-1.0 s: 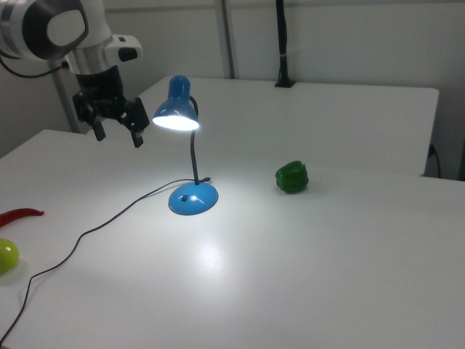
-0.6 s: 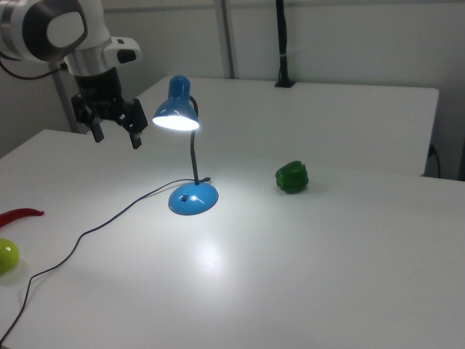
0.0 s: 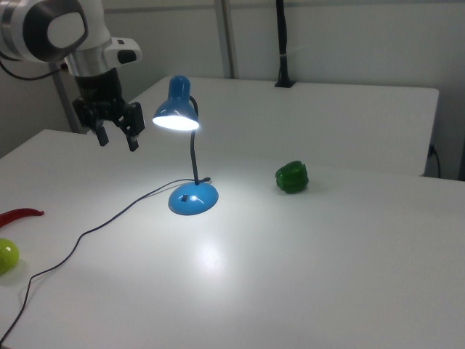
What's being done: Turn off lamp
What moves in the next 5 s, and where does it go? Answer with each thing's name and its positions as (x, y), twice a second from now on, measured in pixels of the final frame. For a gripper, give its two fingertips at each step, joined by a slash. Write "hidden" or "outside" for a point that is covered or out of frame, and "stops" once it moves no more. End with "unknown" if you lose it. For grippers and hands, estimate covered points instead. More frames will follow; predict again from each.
gripper: (135, 148)/(107, 144) (125, 150)/(120, 149) (123, 157)/(122, 157) (133, 181)/(133, 181) (146, 193)/(146, 193) (161, 199)/(160, 199) (176, 194)/(176, 194) (185, 197)/(184, 197) (188, 199)/(188, 199) (190, 197)/(189, 197) (185, 195)/(185, 195)

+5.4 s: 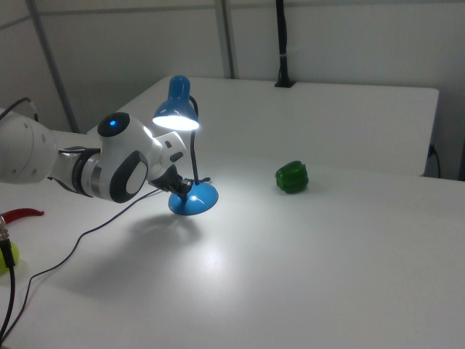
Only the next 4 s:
gripper: (185, 196)/(185, 196) (185, 199)/(185, 199) (185, 201)/(184, 201) (168, 212)/(167, 212) (146, 205)/(124, 200) (118, 171)/(87, 162) (110, 152)/(81, 143) (142, 148)/(107, 143) (142, 148)/(107, 143)

